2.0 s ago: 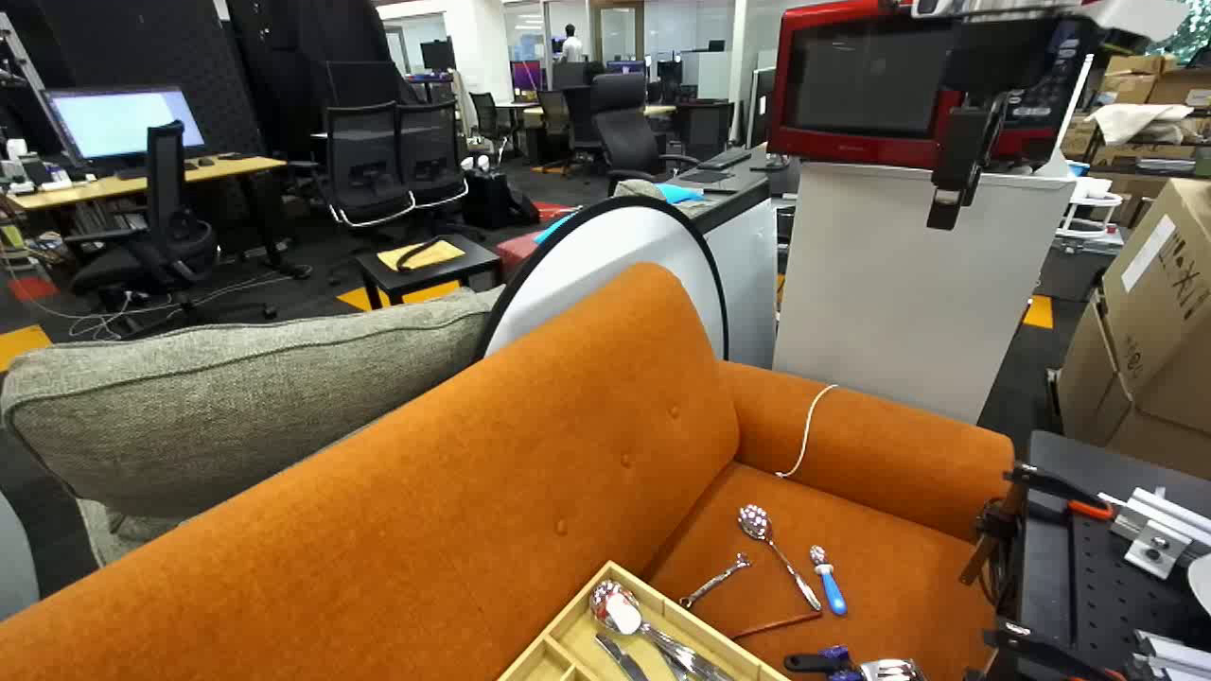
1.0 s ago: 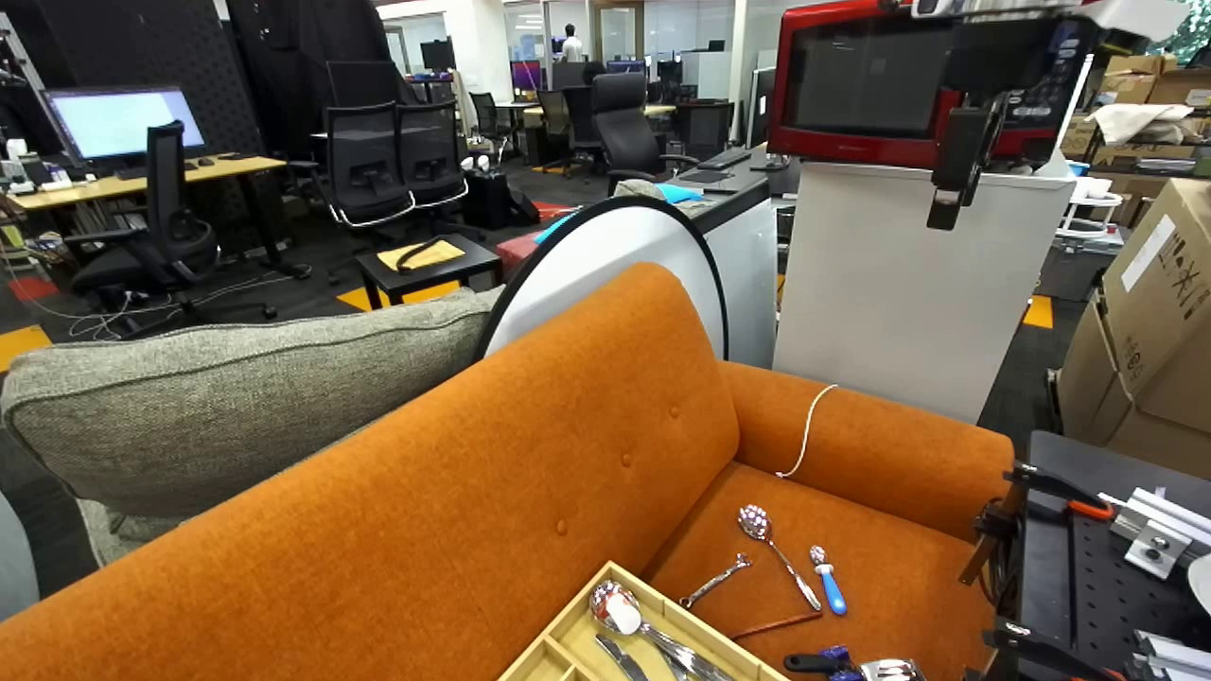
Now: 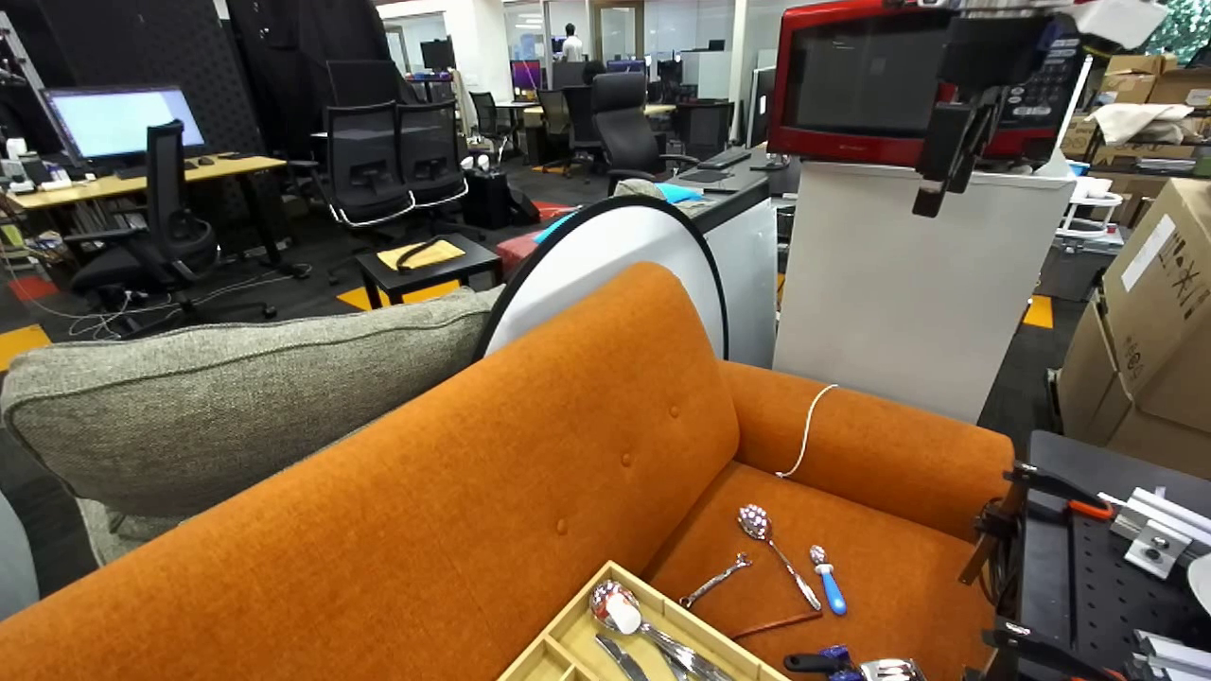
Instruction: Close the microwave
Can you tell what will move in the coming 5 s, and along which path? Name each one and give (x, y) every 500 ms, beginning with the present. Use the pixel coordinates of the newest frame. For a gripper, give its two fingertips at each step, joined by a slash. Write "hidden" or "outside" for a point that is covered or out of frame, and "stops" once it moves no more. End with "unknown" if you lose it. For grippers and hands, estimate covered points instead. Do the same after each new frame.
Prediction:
gripper: (951, 193)/(927, 215) (948, 159)/(904, 178) (941, 151)/(888, 167) (943, 147)/(880, 160) (963, 130)/(893, 139) (982, 94)/(910, 98) (1022, 66)/(950, 60) (1008, 82)/(944, 71) (994, 84)/(934, 73) (977, 83)/(927, 75) (978, 81)/(957, 78)

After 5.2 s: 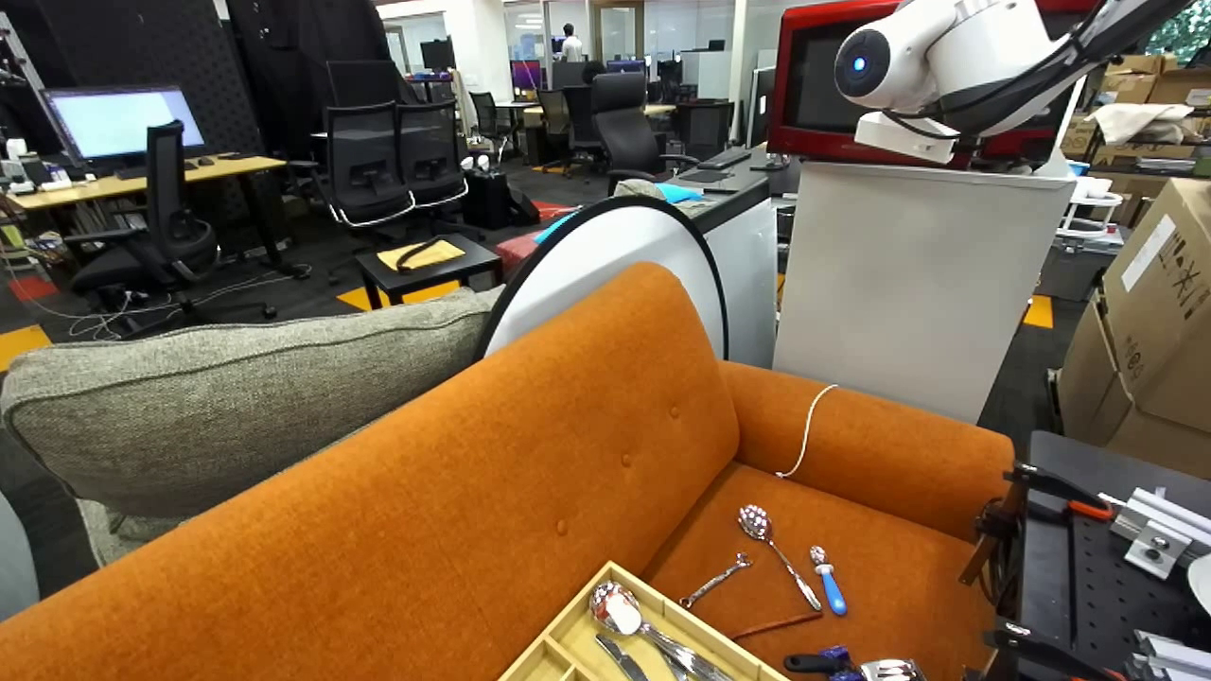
gripper: (980, 81)/(959, 79) (999, 80)/(979, 77) (1008, 82)/(990, 78) (1010, 86)/(994, 81) (1009, 90)/(994, 85) (1010, 91)/(997, 87) (1012, 99)/(1001, 94) (998, 103)/(985, 98) (971, 97)/(941, 85) (934, 70)/(889, 54) (932, 76)/(876, 58)

